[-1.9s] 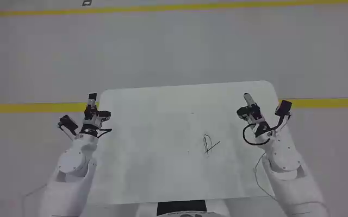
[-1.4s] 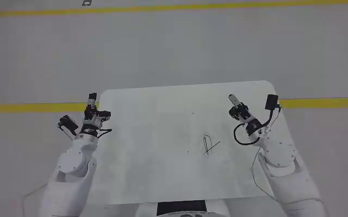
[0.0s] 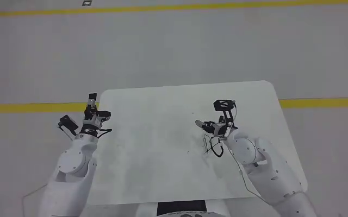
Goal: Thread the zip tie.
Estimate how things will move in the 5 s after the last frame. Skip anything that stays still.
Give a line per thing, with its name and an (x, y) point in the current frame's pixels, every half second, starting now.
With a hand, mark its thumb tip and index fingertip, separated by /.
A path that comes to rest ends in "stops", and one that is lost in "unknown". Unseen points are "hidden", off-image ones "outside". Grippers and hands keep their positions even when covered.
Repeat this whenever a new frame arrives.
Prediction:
right robot hand: (197, 122)/(206, 129) (196, 129)/(205, 135) (195, 137)/(204, 140) (193, 145)/(201, 147) (188, 152)/(197, 151) (187, 152)/(195, 151) (187, 151)/(196, 149) (188, 149)/(197, 148) (192, 146)/(199, 147) (195, 146)/(201, 147) (198, 146)/(203, 147)

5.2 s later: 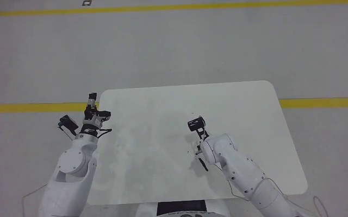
black zip tie: hidden hidden hidden hidden hidden (197, 137) (186, 129) (173, 118) (170, 109) (167, 107) (164, 107)
left robot hand: (93, 94)/(109, 114) (93, 94)/(109, 114) (93, 94)/(109, 114) (93, 94)/(109, 114) (93, 94)/(109, 114) (93, 94)/(109, 114) (93, 94)/(109, 114) (93, 94)/(109, 114) (110, 97)/(121, 117) (122, 100)/(131, 120) (132, 104)/(139, 124)
right robot hand: (199, 146)/(203, 146) (202, 146)/(205, 146) (205, 145)/(207, 146) (205, 145)/(206, 145) (202, 141)/(203, 142) (198, 135)/(199, 138) (186, 125)/(187, 128) (173, 114)/(174, 118) (171, 106)/(171, 109) (168, 104)/(167, 108) (166, 104)/(164, 108)

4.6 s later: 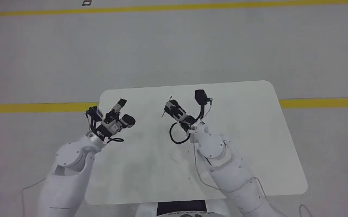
black zip tie: (166, 107) (164, 107) (161, 108) (160, 109) (161, 110) (161, 113) (160, 114) (158, 118) (155, 125) (156, 128) (156, 128)
left robot hand: (124, 100)/(132, 120) (134, 105)/(141, 125) (142, 108)/(148, 127) (146, 108)/(151, 125) (151, 111)/(153, 123) (153, 116)/(154, 124) (153, 119)/(154, 123) (151, 122)/(153, 126) (148, 127)/(150, 130) (150, 130)/(151, 133) (150, 130)/(151, 133)
right robot hand: (167, 104)/(166, 108) (165, 104)/(164, 108) (163, 105)/(161, 109) (162, 106)/(160, 110) (163, 107)/(161, 111) (164, 109)/(161, 113) (163, 110)/(161, 115) (162, 109)/(162, 116) (160, 105)/(166, 117) stops

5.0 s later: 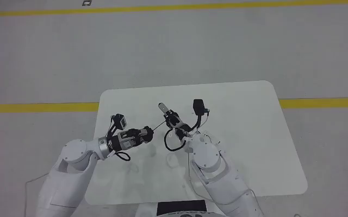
black zip tie: (156, 128) (150, 129) (141, 130) (141, 130) (141, 130) (145, 133) (151, 139) (151, 141) (151, 144) (152, 146) (152, 148)
left robot hand: (150, 130)/(151, 133) (142, 131)/(143, 134) (131, 132)/(132, 136) (131, 132)/(132, 136) (131, 132)/(132, 136) (135, 135)/(136, 138) (140, 140)/(141, 143) (141, 142)/(142, 144) (140, 145)/(141, 148) (141, 147)/(143, 149) (141, 149)/(143, 151)
right robot hand: (160, 105)/(166, 117) (160, 105)/(166, 117) (164, 106)/(170, 120) (174, 108)/(179, 127) (177, 112)/(182, 131) (174, 117)/(178, 136) (169, 122)/(171, 142) (171, 123)/(168, 145) (173, 126)/(168, 148) (174, 125)/(168, 146) (170, 131)/(167, 144)

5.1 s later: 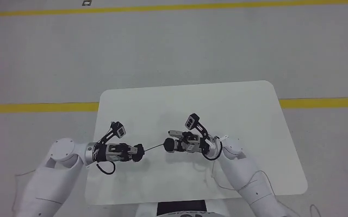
black zip tie: (152, 148) (152, 148) (152, 148) (153, 148) (153, 147) (155, 145) (152, 144) (147, 144) (144, 145) stops
left robot hand: (141, 149)/(142, 152) (141, 149)/(142, 152) (141, 149)/(142, 152) (141, 149)/(142, 152) (141, 149)/(142, 152) (141, 146)/(142, 154) (139, 142)/(143, 154) (143, 140)/(148, 153) (147, 139)/(152, 151) (150, 140)/(153, 149) (153, 143)/(154, 147)
right robot hand: (169, 132)/(167, 144) (165, 141)/(164, 147) (164, 143)/(165, 147) (166, 142)/(166, 146) (167, 141)/(168, 145) (168, 139)/(169, 143) (165, 139)/(166, 143) (160, 139)/(161, 143) (158, 139)/(159, 143) (157, 141)/(159, 145) (159, 143)/(160, 146)

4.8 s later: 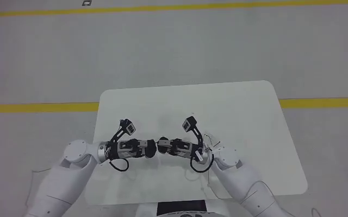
black zip tie: (145, 146) (145, 147) (145, 148) (144, 149) (143, 148) (140, 142) (133, 130) (133, 130) (129, 125) (128, 120) (127, 118)
left robot hand: (153, 143)/(153, 147) (154, 144)/(154, 147) (154, 145)/(154, 147) (153, 145)/(153, 148) (152, 144)/(152, 147) (149, 139)/(150, 141) (141, 126)/(143, 129) (141, 126)/(143, 129) (138, 122)/(139, 125) (136, 117)/(137, 120) (136, 115)/(137, 118)
right robot hand: (159, 142)/(160, 145) (159, 143)/(160, 147) (159, 145)/(160, 148) (161, 141)/(161, 149) (165, 138)/(164, 149) (168, 137)/(165, 149) (168, 137)/(165, 149) (168, 137)/(165, 149) (168, 137)/(165, 149) (166, 136)/(166, 147) (165, 141)/(172, 147)

